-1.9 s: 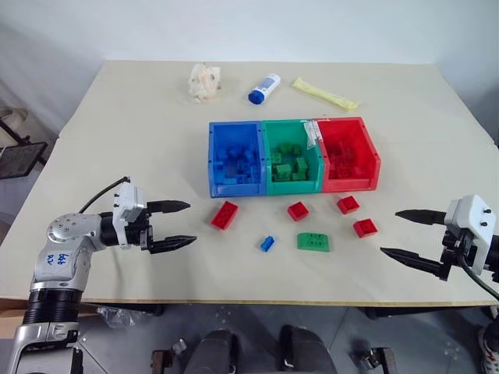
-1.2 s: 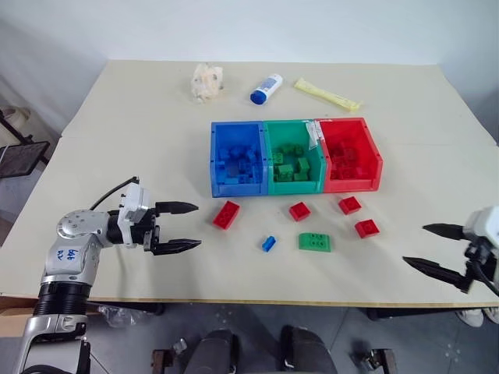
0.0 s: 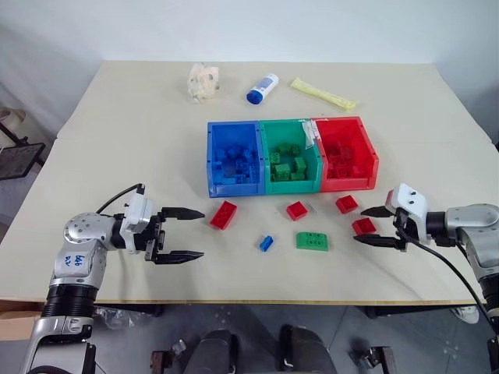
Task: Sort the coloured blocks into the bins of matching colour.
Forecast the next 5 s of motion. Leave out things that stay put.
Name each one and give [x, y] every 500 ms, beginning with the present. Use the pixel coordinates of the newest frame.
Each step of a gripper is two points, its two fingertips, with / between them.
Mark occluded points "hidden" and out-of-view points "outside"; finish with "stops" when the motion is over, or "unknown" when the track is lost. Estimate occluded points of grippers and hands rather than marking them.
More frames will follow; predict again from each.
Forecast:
red square block: [363, 228] [366, 203] [345, 158] [348, 159] [350, 159] [351, 160] [349, 160] [346, 159] [344, 158] [346, 159] [350, 160]
red square block: [346, 204] [345, 203] [345, 203] [347, 204] [348, 204] [348, 205] [352, 193] [360, 150] [340, 153] [342, 157] [345, 159]
left gripper: [205, 216]/[204, 254] [206, 213]/[206, 252] [214, 209]/[214, 246] [214, 207]/[214, 244] [213, 208]/[212, 245] [212, 211]/[211, 249] [211, 211]/[211, 249] [213, 210]/[213, 248] [214, 210]/[215, 248] [209, 216]/[209, 255] [208, 219]/[207, 259]
right gripper: [360, 213]/[353, 238] [363, 196]/[355, 213] [362, 140]/[342, 168] [395, 191]/[379, 221] [401, 210]/[384, 237] [362, 199]/[340, 215] [359, 188]/[340, 196] [371, 143]/[348, 155] [367, 143]/[343, 164] [379, 189]/[369, 221] [357, 216]/[355, 254]

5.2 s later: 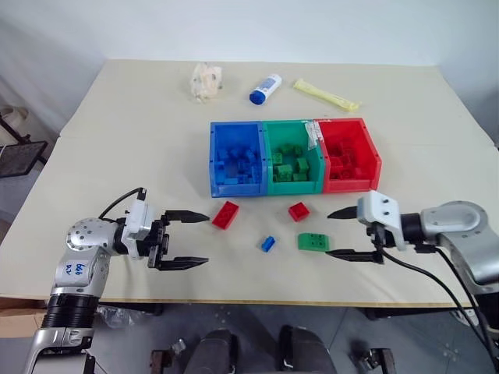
green rectangular block: [313, 242] [313, 241] [310, 199] [292, 165] [295, 168] [294, 168] [295, 168] [292, 168] stops
red square block: [299, 212] [298, 211] [296, 211] [295, 211] [298, 212] [297, 211] [301, 208] [316, 193] [331, 178] [347, 154] [342, 159]
left gripper: [211, 219]/[209, 259] [214, 220]/[213, 259] [214, 210]/[213, 249] [222, 209]/[222, 248] [222, 205]/[221, 243] [219, 202]/[219, 239] [217, 204]/[217, 240] stops
right gripper: [327, 217]/[325, 252] [307, 231]/[306, 249] [310, 191]/[302, 209] [299, 141]/[285, 171] [339, 171]/[327, 206] [376, 202]/[365, 235] [328, 199]/[314, 226] [334, 186]/[315, 206] [339, 173]/[317, 186] [359, 137]/[336, 155] [355, 146]/[336, 173]

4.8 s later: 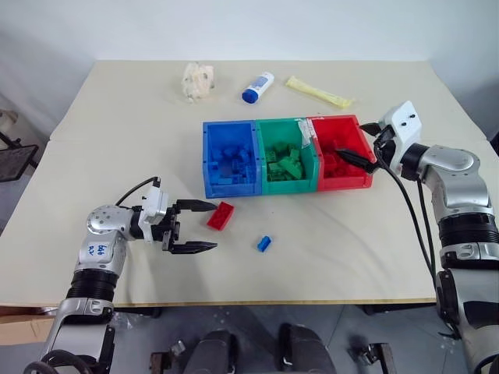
red square block: [343, 158] [346, 158] [350, 159] [353, 160] [354, 161] [355, 162] [356, 162] [358, 162] [360, 163] [360, 162] [352, 161]
red square block: [338, 157] [341, 157] [345, 159] [347, 160] [349, 160] [350, 161] [351, 161] [352, 161] [355, 162] [354, 162] [347, 160]
green rectangular block: [289, 168] [291, 168] [295, 168] [297, 168] [298, 169] [299, 169] [300, 170] [301, 170] [303, 170] [302, 170] [296, 169]
red square block: [341, 158] [343, 159] [347, 161] [350, 162] [351, 163] [352, 163] [353, 164] [355, 164] [357, 164] [356, 164] [349, 162]
small blue block: [264, 244] [265, 244] [268, 243] [269, 244] [270, 245] [270, 245] [271, 245] [271, 236] hidden [246, 161] [242, 160]
red rectangular block: [221, 216] [221, 215] [225, 214] [226, 215] hidden [228, 215] [229, 215] [230, 215] [232, 215] [231, 214] [226, 215]
left gripper: [218, 207]/[218, 245] [216, 205]/[216, 242] [213, 204]/[213, 240] [223, 211]/[220, 251] [255, 221]/[260, 261] [273, 230]/[284, 267] [275, 237]/[283, 256] [270, 222]/[275, 230] [254, 173]/[267, 186] [231, 147]/[252, 169] [194, 198]/[202, 230]
right gripper: [359, 127]/[335, 150] [348, 174]/[337, 208] [379, 204]/[375, 244] [379, 209]/[379, 252] [373, 215]/[377, 260] [368, 212]/[373, 256] [368, 210]/[372, 254] [369, 207]/[371, 250] [370, 197]/[367, 239] [371, 192]/[366, 233] [373, 196]/[370, 235]

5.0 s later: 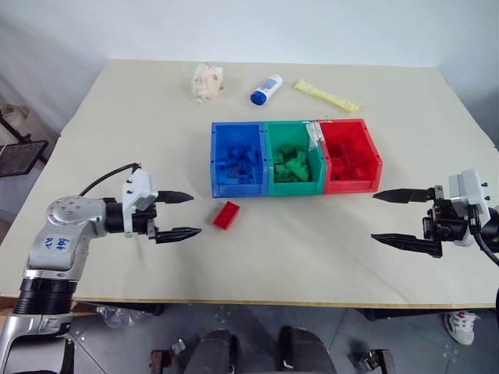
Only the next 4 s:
red square block: [352, 161] [353, 161] [354, 161] [354, 161] [358, 162] [366, 163] [369, 164] [361, 162] [356, 161]
red square block: [347, 160] [348, 160] [348, 160] [349, 161] [353, 162] [360, 163] [364, 163] [355, 161] [350, 160]
green rectangular block: [296, 169] [297, 169] [298, 169] [298, 169] [301, 170] hidden [311, 171] [304, 169] [300, 168]
red square block: [349, 162] [350, 162] [351, 163] [351, 163] [355, 164] [363, 165] [366, 165] [358, 163] [352, 162]
red rectangular block: [226, 215] [227, 215] [228, 215] [231, 217] [269, 205] [332, 157] [357, 150] [351, 149] [346, 148]
left gripper: [194, 198]/[202, 230] [205, 203]/[218, 232] [216, 208]/[234, 234] [223, 213]/[238, 230] [259, 202]/[274, 216] [320, 154]/[337, 168] [327, 127]/[354, 144] [305, 140]/[324, 167] [234, 180]/[243, 212]
right gripper: [373, 196]/[370, 235] [372, 195]/[370, 235] [372, 194]/[370, 234] [372, 196]/[370, 235] [384, 192]/[373, 229] [403, 189]/[380, 221] [413, 184]/[384, 214] [403, 181]/[379, 213] [394, 188]/[382, 224]

